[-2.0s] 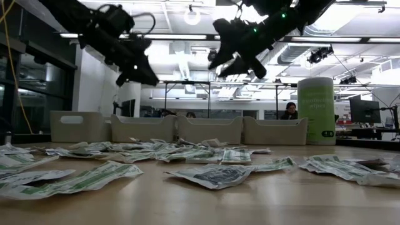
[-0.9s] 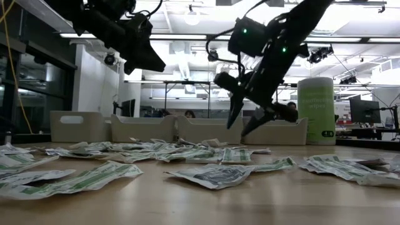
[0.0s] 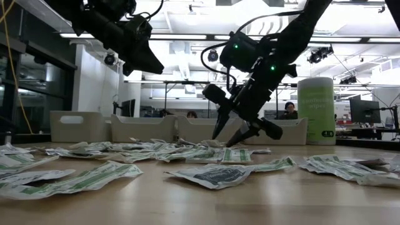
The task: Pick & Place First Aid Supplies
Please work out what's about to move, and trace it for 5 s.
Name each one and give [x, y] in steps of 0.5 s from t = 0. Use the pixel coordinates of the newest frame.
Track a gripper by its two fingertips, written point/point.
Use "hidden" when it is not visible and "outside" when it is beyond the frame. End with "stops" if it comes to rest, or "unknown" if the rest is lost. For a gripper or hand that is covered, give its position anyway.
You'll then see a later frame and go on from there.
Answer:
small white sachet: [212, 143] [211, 129] [210, 116] [225, 102] [245, 87] [260, 84] [264, 98] [268, 115] hidden hidden hidden
robot's right gripper: [214, 139]/[226, 147] [220, 143]/[221, 144] [212, 124]/[212, 124] [218, 80]/[218, 80] [251, 74]/[251, 74] [269, 86]/[269, 86] [272, 105]/[272, 105] [265, 112]/[265, 112] [263, 116]/[263, 116] [256, 116]/[264, 118] [242, 95]/[248, 99]

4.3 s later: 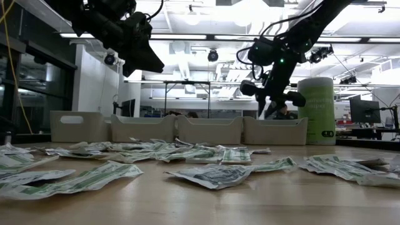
small white sachet: [228, 148] [228, 148] [228, 148] [228, 148] [228, 148] [228, 148] [228, 148] [228, 148] [228, 147] [230, 146] [236, 144]
robot's right gripper: [259, 116]/[265, 117] [250, 105]/[257, 108] [229, 87]/[233, 90] [235, 98]/[243, 105] [238, 119]/[248, 124] [240, 120]/[250, 125] [240, 119]/[244, 122] [236, 135]/[236, 134] [241, 140]/[240, 138] [245, 151]/[245, 149] [250, 159]/[250, 159]

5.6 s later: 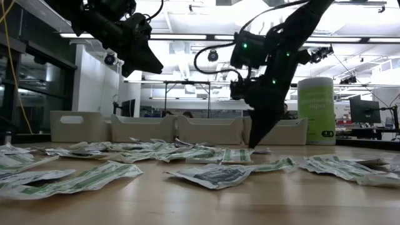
small white sachet: [246, 143] [238, 122] [231, 103] [222, 80] [208, 61] [190, 79] [178, 84] [170, 85] [168, 83] [166, 81] [165, 80]
robot's left gripper: [162, 72]/[163, 68] [162, 72]/[163, 68] [170, 62]/[171, 58] [170, 58]/[172, 55] [168, 60]/[171, 58] [159, 54]/[162, 51] [148, 65]/[151, 63] [163, 73]/[167, 70] [161, 74]/[167, 71] [164, 76]/[171, 74] [165, 76]/[169, 75]
robot's right gripper: [251, 147]/[251, 147] [243, 128]/[243, 128] [234, 109]/[234, 109] [224, 86]/[224, 86] [206, 69]/[206, 69] [189, 86]/[189, 86] [173, 91]/[173, 91] [172, 91]/[172, 91] [168, 86]/[168, 86] stops

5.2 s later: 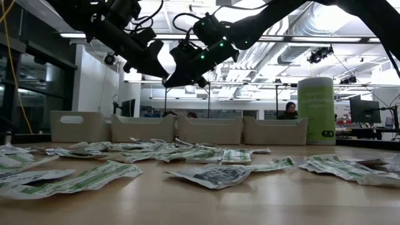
small white sachet: [165, 81] [164, 82] [152, 94] [147, 107] [145, 119] hidden hidden hidden hidden hidden hidden
robot's left gripper: [165, 77]/[167, 77] [165, 79]/[165, 79] [151, 95]/[151, 95] [146, 114]/[146, 114] [144, 119]/[146, 118] [146, 113]/[150, 112] [158, 102]/[160, 98] [159, 83]/[160, 78] [150, 61]/[151, 56] [144, 53]/[145, 48] [142, 56]/[142, 50]
robot's right gripper: [166, 84]/[166, 84] [165, 85]/[166, 86] [177, 77]/[182, 81] [193, 83]/[199, 86] [197, 87]/[202, 90] [202, 90]/[205, 93] [212, 121]/[210, 119] [210, 132]/[207, 128] [211, 134]/[209, 131] [209, 138]/[207, 135] [211, 147]/[208, 144]

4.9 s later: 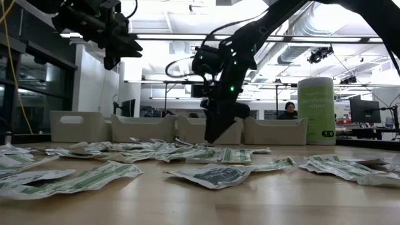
small white sachet: [205, 146] [208, 147] [217, 144] [208, 119] [178, 36] hidden hidden hidden hidden hidden hidden
robot's left gripper: [142, 56]/[142, 50] [141, 56]/[142, 51] [141, 56]/[142, 51] [142, 57]/[142, 51] [153, 39]/[152, 34] outside outside outside outside outside outside
robot's right gripper: [211, 142]/[207, 140] [222, 153]/[218, 152] [231, 156]/[230, 156] [220, 135]/[220, 135] [177, 23]/[177, 23] outside outside outside outside outside outside

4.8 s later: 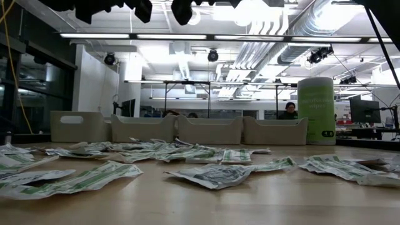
small white sachet: hidden [160, 3] [167, 6] [165, 9] [165, 11] [168, 14] [168, 15] [162, 35] [152, 88] [147, 114] hidden
robot's left gripper: outside outside [169, 22]/[169, 18] [169, 21]/[168, 16] [170, 22]/[170, 17] [170, 15]/[170, 11] [170, 15]/[170, 14] [165, 38]/[165, 38] [153, 90]/[153, 90] [148, 115]/[148, 115] [146, 117]/[149, 115]
robot's right gripper: outside [158, 0]/[158, 0] [173, 8]/[173, 8] [174, 9]/[174, 9] [174, 9]/[174, 9] [176, 11]/[176, 11] [176, 12]/[176, 12] [185, 13]/[190, 17] [208, 33]/[214, 36] [213, 37]/[219, 39] [214, 37]/[220, 40]

